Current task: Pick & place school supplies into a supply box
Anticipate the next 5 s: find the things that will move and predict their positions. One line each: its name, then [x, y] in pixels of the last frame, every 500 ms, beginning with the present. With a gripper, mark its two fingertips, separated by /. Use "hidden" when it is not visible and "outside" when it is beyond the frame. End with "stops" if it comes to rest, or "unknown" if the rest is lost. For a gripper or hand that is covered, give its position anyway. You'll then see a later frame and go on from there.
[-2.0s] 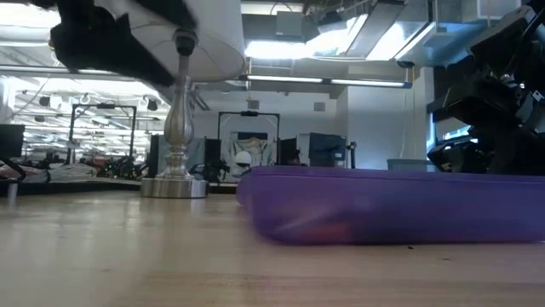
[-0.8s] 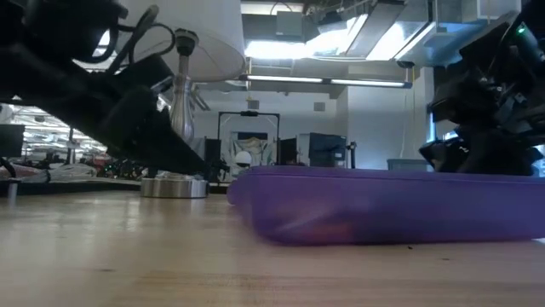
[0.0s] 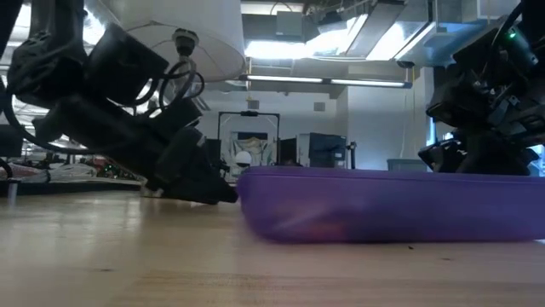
translucent purple supply box: [395, 205] [396, 204] [395, 204] [404, 204] [413, 204] [420, 202] [421, 196] [424, 186] [425, 175] [423, 178] [420, 181]
robot's left gripper: [218, 205]/[234, 205] [228, 205]/[242, 207] [242, 202]/[253, 205] [252, 194]/[263, 199] [270, 189]/[271, 192] [272, 179]/[273, 194] [274, 174]/[271, 196] [288, 153]/[279, 191] [291, 119]/[285, 165] stops
robot's right gripper: [439, 200]/[424, 201] [440, 201]/[424, 201] [444, 205]/[426, 204] [445, 207]/[428, 205] [448, 210]/[430, 208] [450, 213]/[432, 211] [450, 213]/[432, 211] [452, 215]/[434, 212] [454, 216]/[435, 213] [461, 201]/[437, 199] [454, 196]/[432, 192]

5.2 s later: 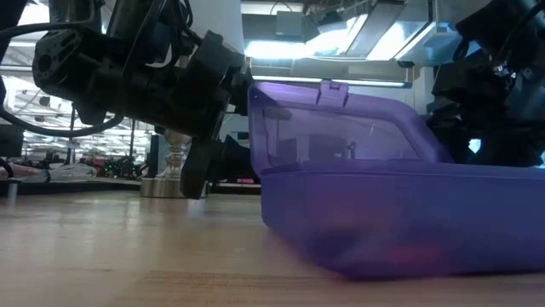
translucent purple supply box: [419, 182] [421, 179] [424, 165] [429, 151] [439, 143] [434, 196] [443, 200] [443, 199] [443, 199] [447, 196] [461, 187]
robot's left gripper: [292, 117]/[287, 163] [294, 106]/[288, 155] [314, 45]/[315, 101] outside/[344, 15] outside [346, 32]/outside [281, 178]/[302, 88] [313, 178]/[334, 138] [257, 181]/[270, 117] [294, 227]/[323, 177] [314, 216]/[340, 181]
robot's right gripper: [454, 196]/[433, 190] [492, 148]/[466, 149] [492, 115]/[467, 120] [492, 116]/[467, 121] [496, 119]/[471, 124] outside/[538, 148] outside outside outside outside outside

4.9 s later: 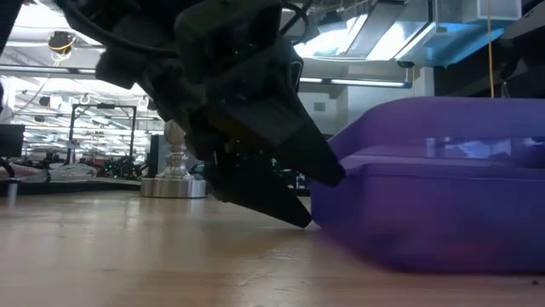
translucent purple supply box: [462, 186] [460, 190] [459, 191] [458, 193] [458, 196] [455, 198] [445, 197] [439, 196] stops
robot's left gripper: [314, 215]/[342, 178] [304, 218]/[327, 188] [316, 103]/[341, 53] [390, 98]/[438, 72] [432, 123]/[497, 109] [408, 163]/[463, 164] [399, 123]/[442, 118] [325, 19]/outside [218, 59]/outside [171, 89]/[142, 53] [176, 112]/[154, 89]
robot's right gripper: outside outside outside outside outside outside outside outside outside/[512, 75] [515, 54]/[487, 69] [482, 53]/[461, 67]

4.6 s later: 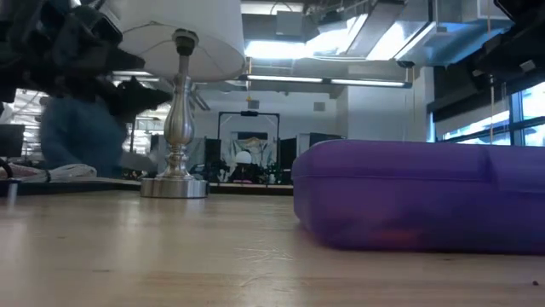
robot's left gripper: [173, 93]/[146, 61] [176, 115]/[158, 93] [166, 107]/[155, 87] [165, 101]/[154, 78] [166, 100]/[157, 80] [166, 99]/[156, 76] [165, 102]/[160, 85] [163, 102]/[164, 98] [160, 98]/[163, 94] [153, 90]/[154, 85] [153, 90]/[154, 86]
robot's right gripper: [507, 52]/[480, 67] [483, 66]/[462, 80] [494, 49]/[472, 64] [485, 49]/[464, 63] [460, 66]/[444, 76] [448, 67]/[435, 77] [447, 68]/[434, 78] [447, 69]/[434, 78] [447, 80]/[434, 88] stops

